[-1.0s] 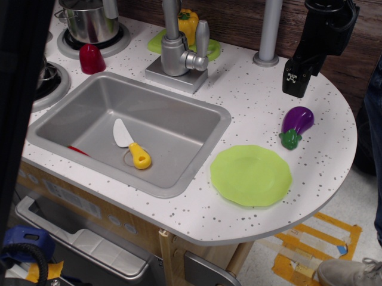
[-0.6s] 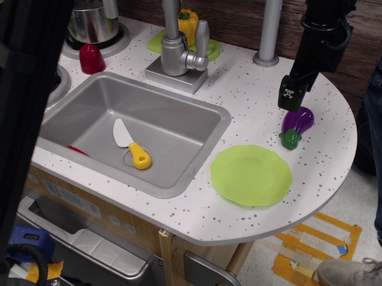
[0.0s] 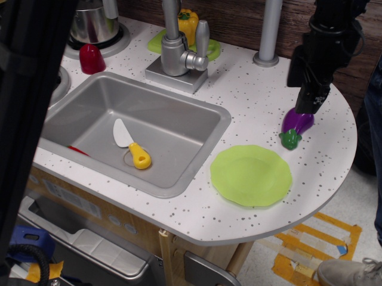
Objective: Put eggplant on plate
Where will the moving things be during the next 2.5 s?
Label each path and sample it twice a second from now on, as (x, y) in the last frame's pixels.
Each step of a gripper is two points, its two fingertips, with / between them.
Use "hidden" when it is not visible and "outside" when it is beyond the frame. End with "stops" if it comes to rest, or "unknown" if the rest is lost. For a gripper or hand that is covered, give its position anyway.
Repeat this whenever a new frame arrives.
black robot gripper: (304, 113)/(294, 86) (312, 112)/(287, 87) (321, 113)/(293, 92) (324, 120)/(295, 101) (314, 135)/(287, 116) (311, 139)/(287, 122)

